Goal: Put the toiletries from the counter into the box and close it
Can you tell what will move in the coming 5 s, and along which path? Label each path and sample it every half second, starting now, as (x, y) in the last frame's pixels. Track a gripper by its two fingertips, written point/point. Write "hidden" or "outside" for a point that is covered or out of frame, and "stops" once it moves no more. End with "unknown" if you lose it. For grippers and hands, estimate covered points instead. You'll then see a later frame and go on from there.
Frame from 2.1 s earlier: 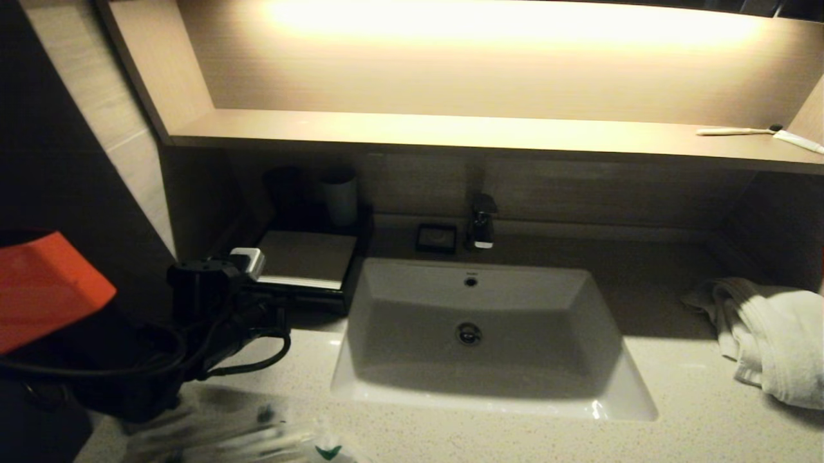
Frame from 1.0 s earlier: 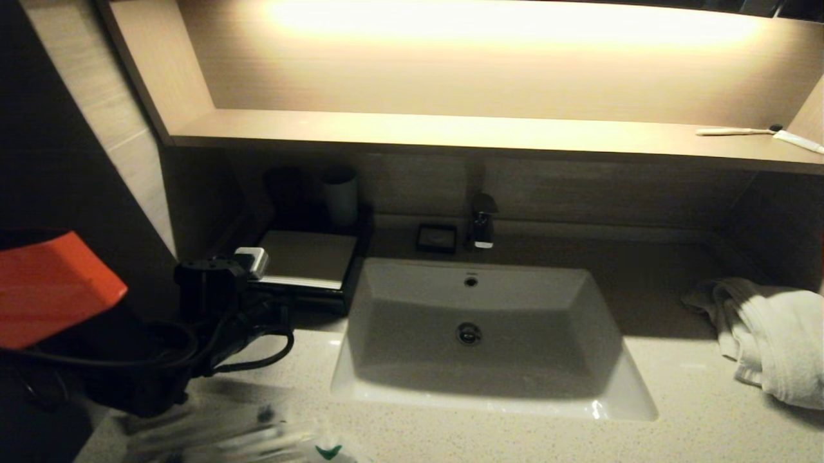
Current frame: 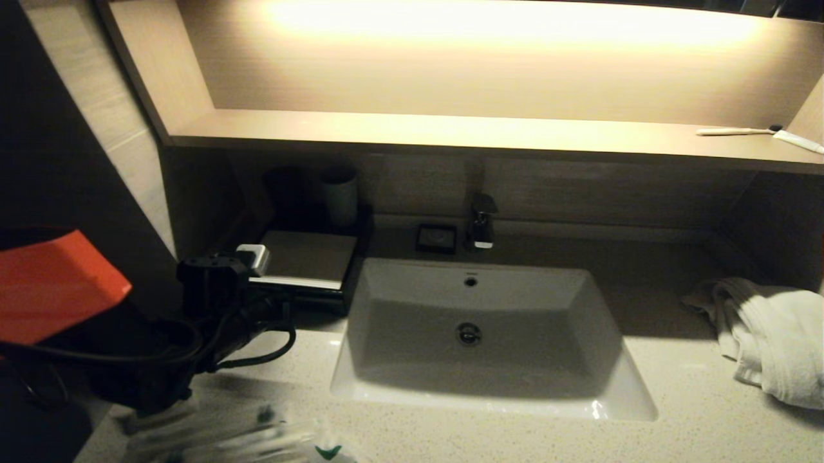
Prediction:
black box drawer: (291, 286) (291, 286) (291, 286) (291, 286) (291, 286) (291, 286) (289, 291) (286, 297) (284, 302) (281, 307) (279, 311)
robot's left gripper: (286, 298)/(288, 298) (288, 297)/(289, 297) (289, 296)/(290, 296) (290, 296)/(292, 296) (290, 296)/(291, 296) (289, 299)/(291, 299) (287, 306)/(289, 306) (284, 313)/(286, 313) (280, 322)/(281, 322) (277, 328)/(278, 329) (273, 332)/(275, 333)

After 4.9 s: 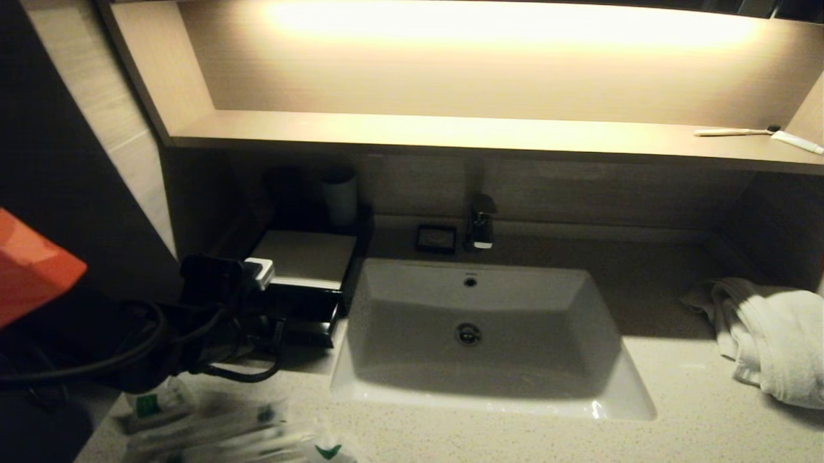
black box drawer: (279, 310) (277, 316) (274, 320) (273, 323) (269, 329) stops
robot's left gripper: (274, 331)/(276, 332) (269, 338)/(271, 338) (264, 341)/(265, 342) (259, 348)/(260, 349) (253, 357)/(254, 358) (250, 360)/(251, 360) (244, 329)/(246, 330) (230, 314)/(231, 314) (257, 343)/(259, 344) (301, 396)/(302, 397) (308, 421)/(310, 422)

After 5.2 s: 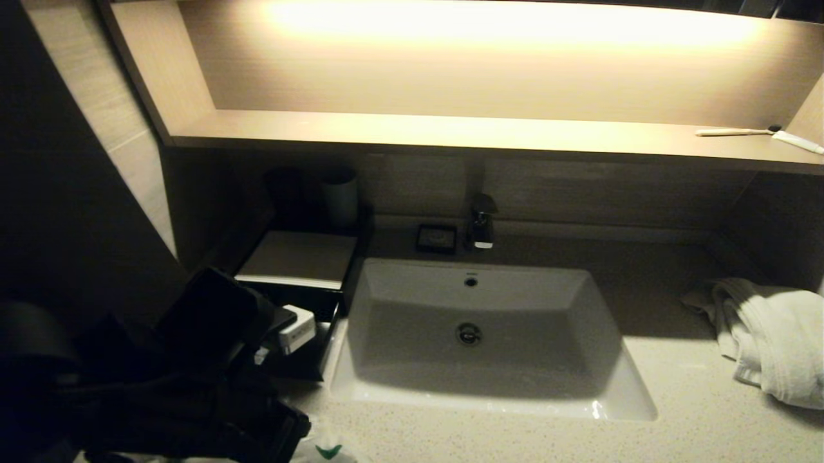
robot's left gripper: (304, 426)/(305, 427) (302, 429)/(304, 430) (310, 432)/(311, 433) (323, 457)/(324, 459) (337, 459)/(338, 461) (334, 434)/outside (327, 427)/outside (319, 426)/outside (316, 426)/outside (319, 434)/outside (339, 453)/(340, 454)

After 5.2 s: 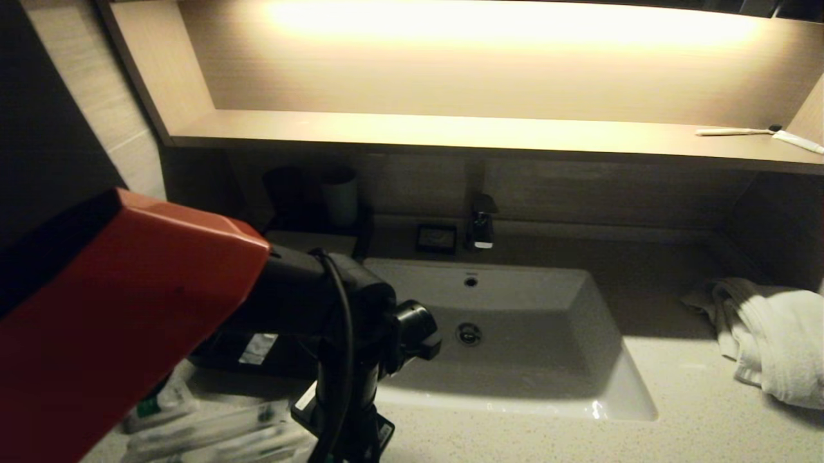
small white packet with green label: hidden (329, 441) (315, 382) (294, 323) (290, 322) (298, 324) (303, 327) (304, 318) stops
robot's left gripper: (338, 452)/(339, 453) (337, 439)/(338, 440) (334, 360)/(336, 361) (303, 307)/(304, 307) (302, 308)/(304, 308) (309, 312)/(311, 312) (314, 315)/(316, 316) (316, 306)/(317, 307) (316, 303)/(317, 303) (316, 300)/(317, 301) (308, 300)/(322, 301)

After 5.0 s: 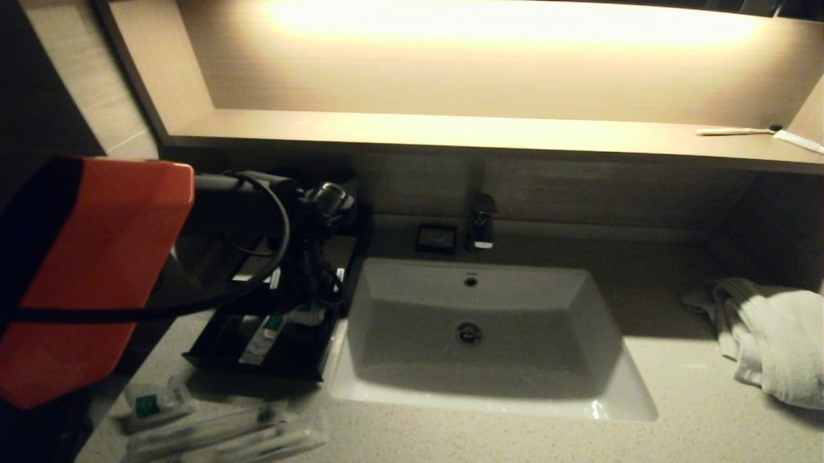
robot's left gripper: (308, 300)/(322, 301) (285, 295)/(329, 299) (220, 280)/(283, 281) (124, 322)/(127, 322) (115, 363)/(118, 363) (118, 382)/(120, 381) (121, 402)/(123, 401) (121, 419)/(123, 418) (113, 420)/(122, 419) (96, 421)/(151, 411) (101, 422)/(171, 409)

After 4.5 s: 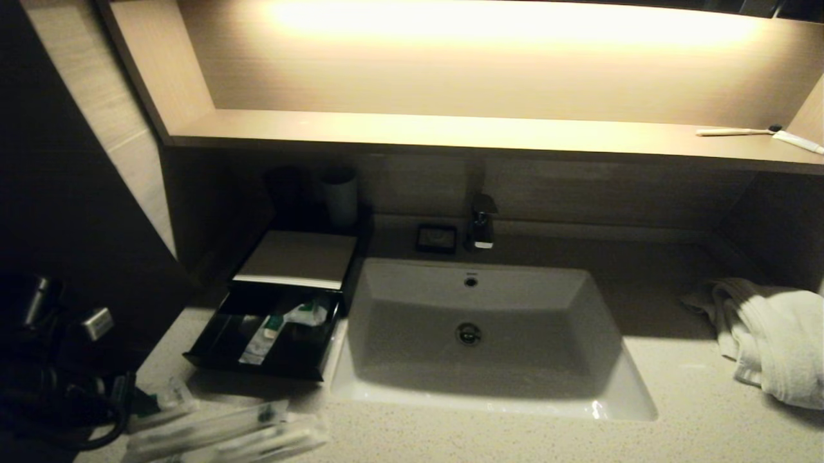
small white packet with green label: (158, 405) (158, 405) (158, 405) (158, 405) (158, 405) (158, 405) (159, 404) (164, 401) (172, 394) stops
robot's left gripper: (96, 421)/(153, 411) (102, 421)/(172, 408) (104, 422)/(178, 406) (107, 426)/(183, 411) (110, 428)/(185, 413) (112, 429)/(186, 413) (114, 430)/(187, 414) (129, 429)/(173, 419) (150, 424)/(152, 423) (138, 410)/(140, 410) (140, 396)/(142, 396)

